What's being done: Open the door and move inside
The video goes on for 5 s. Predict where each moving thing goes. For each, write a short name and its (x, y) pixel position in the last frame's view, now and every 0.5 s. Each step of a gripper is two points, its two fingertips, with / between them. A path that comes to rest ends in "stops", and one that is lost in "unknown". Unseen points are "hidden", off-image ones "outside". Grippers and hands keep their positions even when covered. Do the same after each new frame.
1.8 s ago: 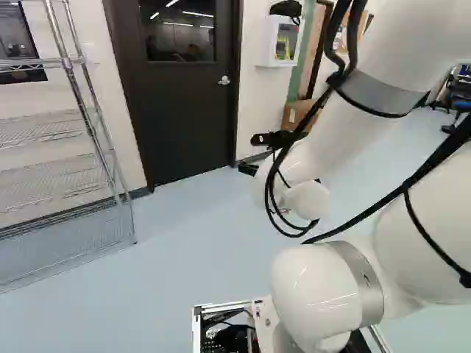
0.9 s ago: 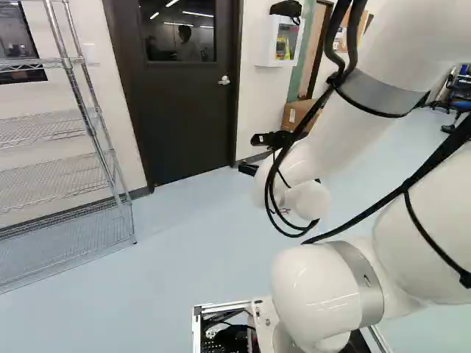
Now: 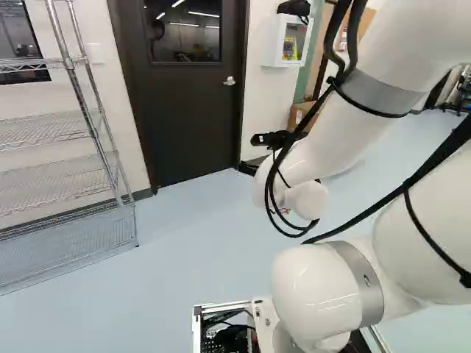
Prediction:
dark door with window: (187, 84) (202, 85) (207, 87) (206, 90) (213, 94) (223, 97) (227, 101) (223, 106) (217, 110) (210, 113) (205, 115)

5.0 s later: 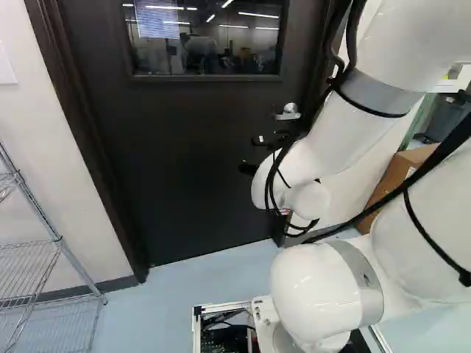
robot's right gripper: (244, 160)/(276, 158) (244, 156)/(276, 155) (245, 145)/(276, 144) (247, 133)/(279, 133) (252, 122)/(284, 123) (253, 113)/(285, 113) (252, 104)/(284, 101) (251, 103)/(282, 98) (250, 104)/(280, 97) (251, 108)/(279, 100) (251, 115)/(278, 108)

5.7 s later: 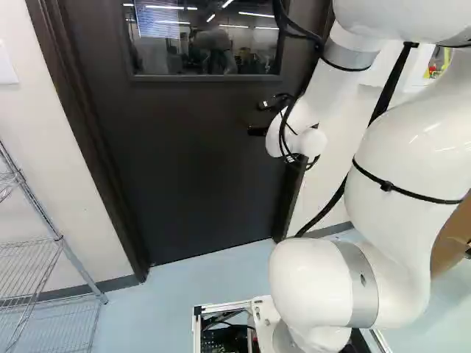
dark door with window: (205, 115) (205, 114) (203, 113) (199, 111) (194, 110) (186, 108) (179, 107) (175, 107) stops
robot's right gripper: (250, 126)/(277, 120) (249, 132)/(274, 126) (244, 136)/(268, 130) (237, 134)/(260, 127) (230, 130)/(251, 123) (223, 127)/(243, 119) (214, 125)/(233, 116) (210, 124)/(228, 114) (217, 125)/(236, 116) (221, 127)/(241, 119) (227, 130)/(248, 123)

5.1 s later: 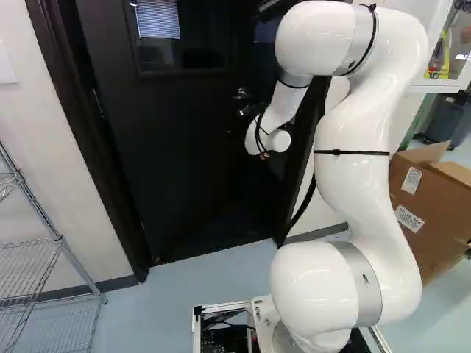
dark door with window: (174, 107) (174, 107) (174, 107) (174, 107) (174, 107) (174, 107) (171, 109) (168, 112) (164, 119) (159, 127) (153, 134)
robot's right gripper: (228, 131)/(250, 124) (235, 134)/(259, 129) (242, 140)/(267, 136) (248, 145)/(275, 143) (253, 150)/(282, 149) stops

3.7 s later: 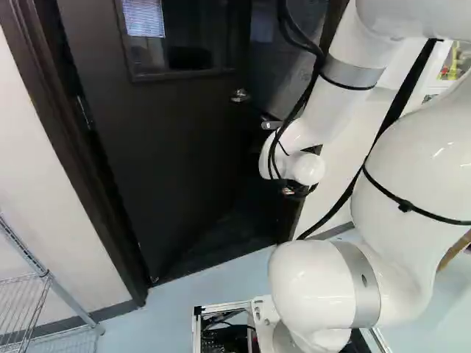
dark door with window: (168, 114) (162, 122) (157, 130) (154, 138) (160, 145) (160, 145) (160, 145) (158, 145) (156, 144) (153, 144) (147, 144)
robot's right gripper: (255, 152)/(284, 151) (255, 152)/(284, 151) (255, 152)/(284, 151) (255, 152)/(284, 151) (255, 152)/(284, 151) (254, 152)/(283, 151) (249, 152)/(278, 150) (241, 150)/(269, 148) (231, 150)/(258, 147) (220, 150)/(248, 146) (210, 149)/(237, 144)

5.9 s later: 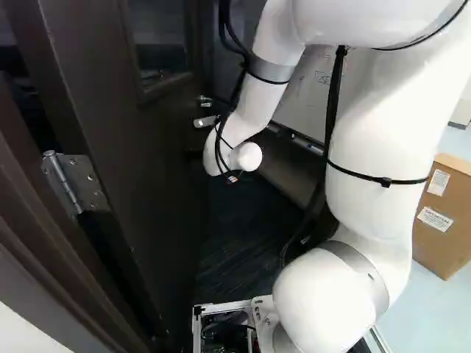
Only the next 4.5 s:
dark door with window: (135, 144) (129, 145) (123, 145) (117, 146) (109, 147) (99, 149) (92, 151) (89, 152) stops
robot's right gripper: (189, 151)/(217, 143) (178, 151)/(205, 143) (167, 150)/(195, 142) (158, 149)/(187, 141) (145, 150)/(175, 142) (130, 153)/(160, 142) (122, 154)/(152, 143) (130, 153)/(160, 142) (137, 152)/(166, 142) (148, 149)/(177, 140)

